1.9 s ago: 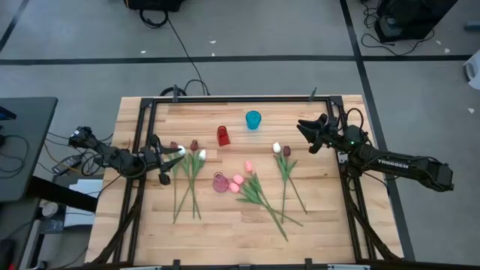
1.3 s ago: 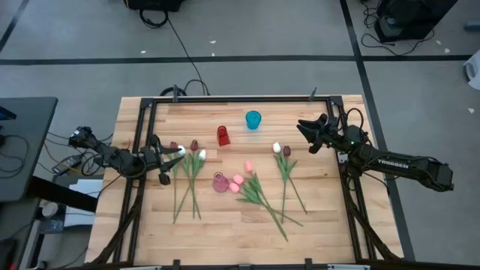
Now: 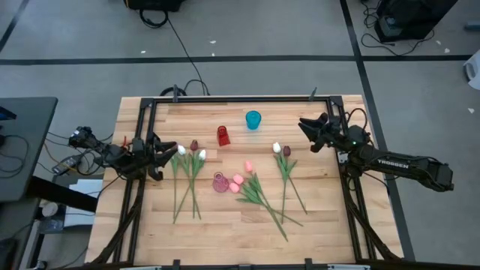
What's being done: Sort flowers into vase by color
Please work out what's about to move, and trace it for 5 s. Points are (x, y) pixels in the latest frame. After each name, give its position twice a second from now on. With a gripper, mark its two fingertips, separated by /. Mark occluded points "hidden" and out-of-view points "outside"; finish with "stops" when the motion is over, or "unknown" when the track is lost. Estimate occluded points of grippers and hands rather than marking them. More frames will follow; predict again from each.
white tulip: (189, 177) (189, 177) (189, 177) (189, 177) (189, 177) (189, 177) (188, 173) (202, 138) (225, 132) (229, 103) (233, 98)
robot's left gripper: (176, 144)/(177, 150) (178, 139)/(180, 144) (188, 157)/(192, 161) (184, 175)/(189, 177) (185, 172)/(191, 174) (185, 174)/(191, 175) (186, 172)/(187, 172) (203, 141)/(203, 141) (223, 138)/(224, 138) (228, 112)/(228, 113) (230, 104)/(230, 104)
robot's right gripper: (299, 123)/(300, 119) (297, 130)/(297, 124) (287, 132)/(287, 126) (279, 138)/(280, 131) (275, 140)/(275, 133) stops

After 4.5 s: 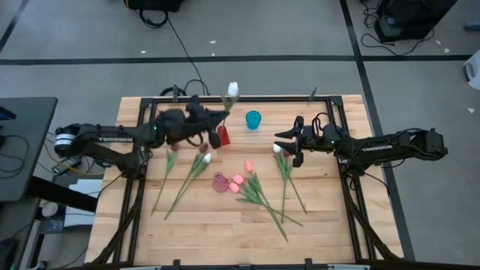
white tulip: (229, 103) (233, 98) (229, 101) (224, 106) (220, 108) (226, 101) stops
white tulip: (191, 181) (191, 181) (191, 181) (191, 181) (191, 181) (191, 181) (191, 181) (191, 181) (194, 164) (219, 130) (224, 108)
robot's left gripper: (228, 112)/(228, 113) (230, 104)/(230, 104) (230, 107)/(230, 107) (223, 116)/(223, 117) (211, 123)/(215, 131) (197, 171)/(202, 175) (190, 177)/(194, 180) (190, 179)/(194, 182) (197, 163)/(197, 163) (218, 131)/(218, 131) (224, 114)/(224, 114)

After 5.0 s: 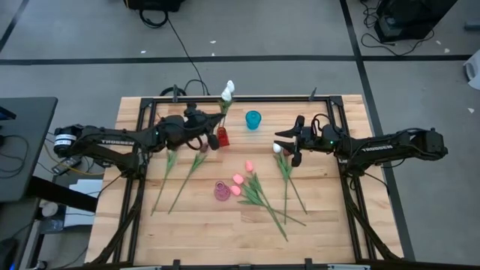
dark red tulip: (190, 174) (190, 174) (190, 174) (190, 174) (190, 174) (191, 171) (197, 155) (209, 145) (214, 152) (221, 161) (220, 165)
robot's left gripper: (224, 114)/(224, 114) (228, 108)/(228, 108) (227, 114)/(228, 115) (207, 134)/(211, 139) (189, 164)/(194, 168) (191, 163)/(195, 166) (207, 145)/(207, 145) (210, 145)/(210, 146) (215, 154)/(215, 155) (225, 164)/(224, 168) (215, 174)/(214, 180)

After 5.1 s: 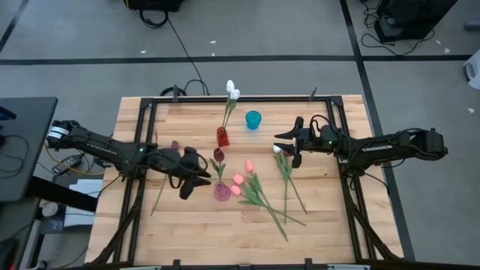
dark red tulip: (167, 173) (167, 173) (166, 173) (166, 171) (183, 162) (192, 156) (199, 154) (200, 164) (212, 172) (218, 180) (215, 183)
robot's left gripper: (210, 176)/(210, 182) (174, 169)/(179, 173) (166, 163)/(172, 166) (164, 162)/(169, 165) (195, 155)/(195, 155) (213, 151)/(213, 151) (201, 154)/(201, 154) (203, 164)/(202, 165) (218, 175)/(218, 177) (214, 179)/(212, 189) (195, 175)/(194, 185)
robot's right gripper: (274, 144)/(274, 137) (274, 144)/(274, 137) (274, 144)/(274, 137) (274, 146)/(274, 139) (274, 146)/(274, 139) (274, 143)/(275, 136) (274, 140)/(275, 133) (274, 140)/(275, 133) (274, 143)/(275, 136) (276, 155)/(278, 148) (284, 160)/(289, 155)

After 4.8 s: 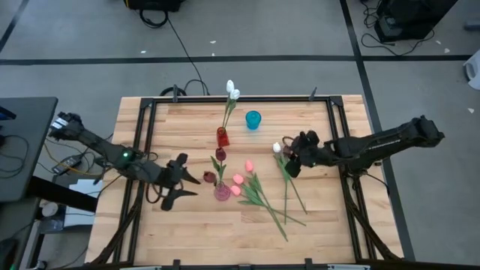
dark red tulip: (287, 179) (287, 179) (295, 173) (280, 146) (258, 127) (255, 145) (242, 153) (232, 162) (228, 171) (229, 179) (229, 179)
white tulip: (289, 175) (289, 175) (294, 171) (295, 165) stops
robot's left gripper: (200, 183)/(198, 193) (194, 171)/(194, 181) (192, 171)/(192, 180) (198, 175)/(198, 184) (195, 160)/(197, 169) stops
robot's right gripper: (284, 154)/(288, 149) (286, 163)/(291, 159) (289, 161)/(289, 160) (273, 134)/(273, 134) (254, 119)/(254, 119) (259, 132)/(258, 131) (241, 148)/(241, 147) (232, 153)/(231, 152) (225, 173)/(224, 167) (235, 180)/(231, 168) (267, 157)/(269, 146)

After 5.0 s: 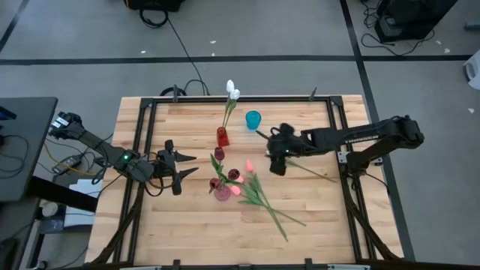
white tulip: (295, 164) (295, 164) (295, 164) (292, 163) (274, 156) (259, 132) (252, 122) (242, 127) (227, 129) stops
robot's left gripper: (196, 158)/(198, 168) (196, 158)/(198, 168) (196, 159)/(198, 168) (196, 159)/(198, 168) (195, 159)/(196, 169) (191, 157)/(192, 166) (191, 156)/(192, 165) (189, 146)/(192, 154) stops
robot's right gripper: (267, 157)/(269, 146) (294, 162)/(298, 152) (298, 167)/(300, 163) (298, 168)/(299, 167) (282, 163)/(282, 163) (258, 140)/(258, 140) (252, 119)/(252, 119) (231, 133)/(231, 133) (219, 129)/(219, 129) (221, 124)/(221, 124) (223, 130)/(225, 124)

